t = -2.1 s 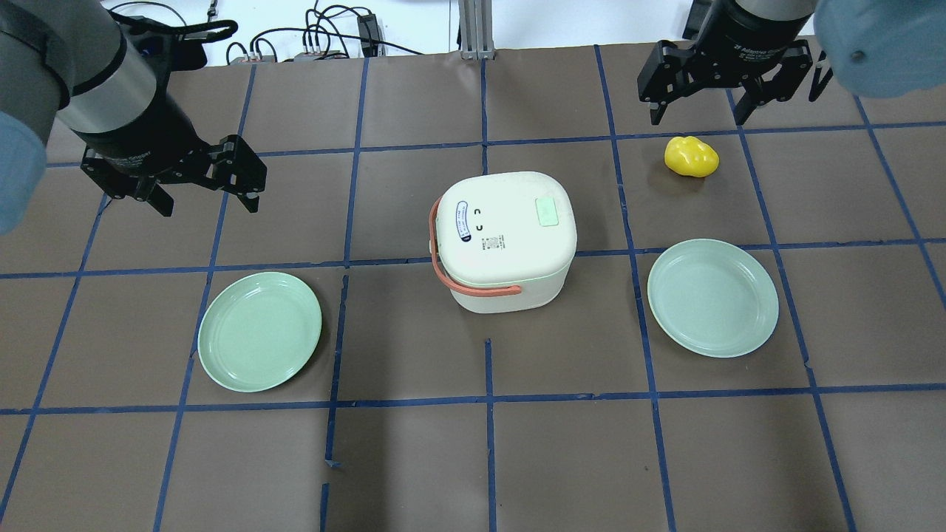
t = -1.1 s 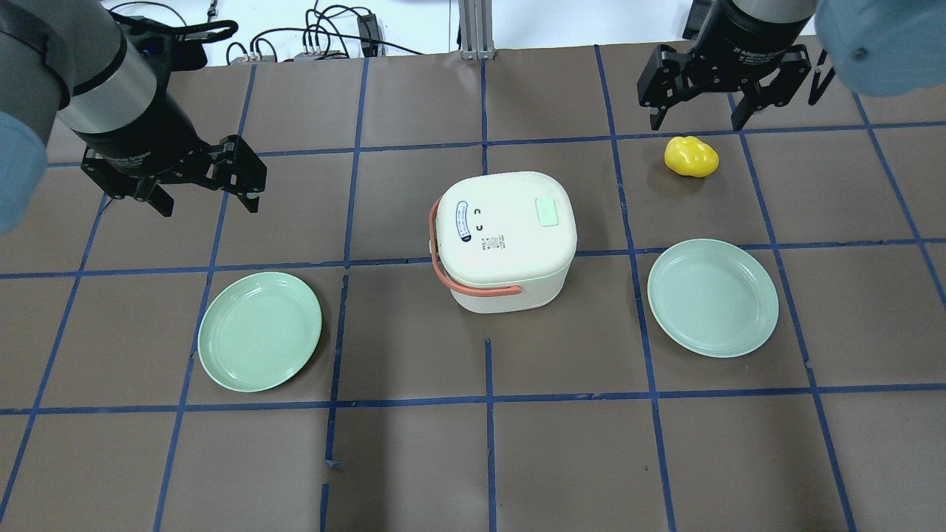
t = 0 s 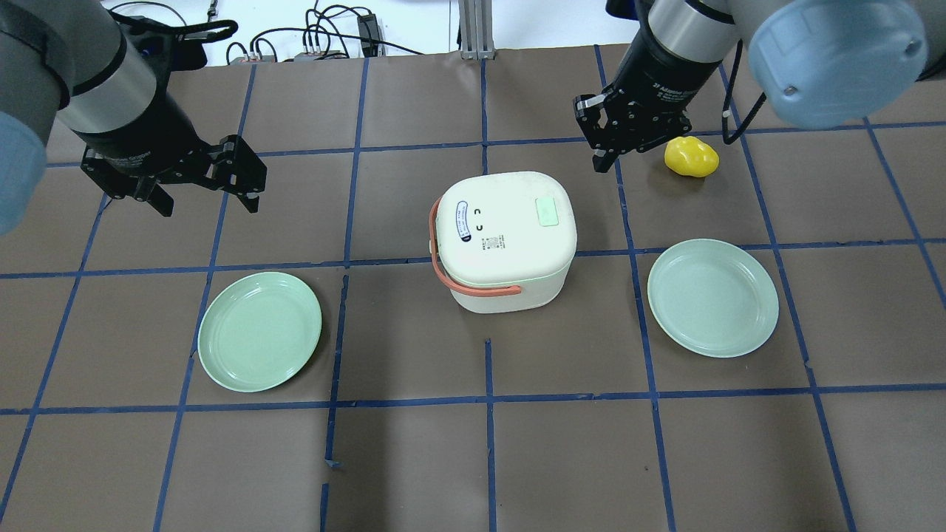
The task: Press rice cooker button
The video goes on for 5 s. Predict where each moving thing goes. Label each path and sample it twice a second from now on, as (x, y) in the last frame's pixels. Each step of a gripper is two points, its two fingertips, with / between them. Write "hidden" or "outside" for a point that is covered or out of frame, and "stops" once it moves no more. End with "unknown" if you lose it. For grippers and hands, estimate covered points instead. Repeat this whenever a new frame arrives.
robot's right gripper: (600, 165)/(600, 165) (568, 184)/(568, 184) (557, 180)/(557, 180) (555, 176)/(555, 176) (551, 179)/(551, 179) (548, 188)/(548, 188) (548, 192)/(548, 192) (547, 200)/(548, 200) stops

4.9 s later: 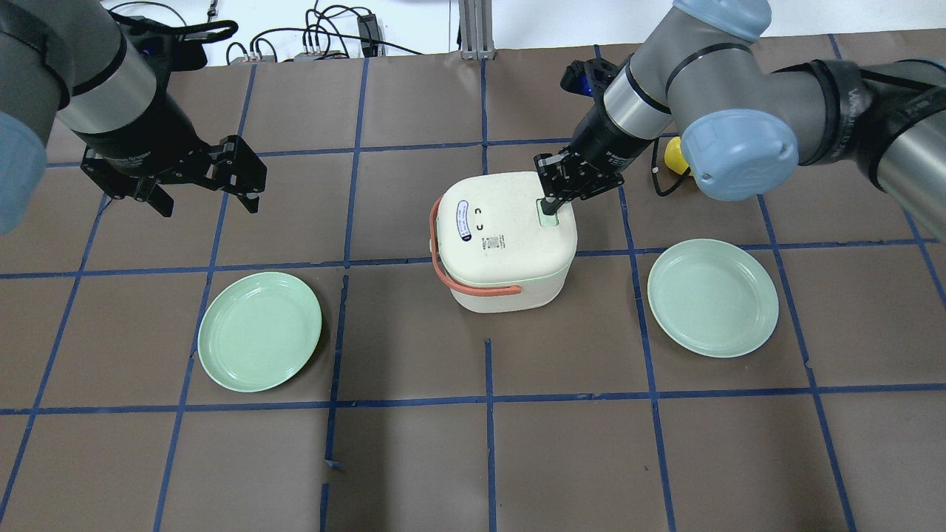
white rice cooker lid: (507, 228) (506, 217) (476, 198) (440, 194) stops
robot's right gripper: (547, 208)/(547, 208) (540, 184)/(568, 186) (571, 146)/(639, 143) (616, 123)/(694, 125) (634, 152)/(711, 152) (650, 168)/(727, 163) (656, 166)/(735, 164) (653, 177)/(731, 175) stops

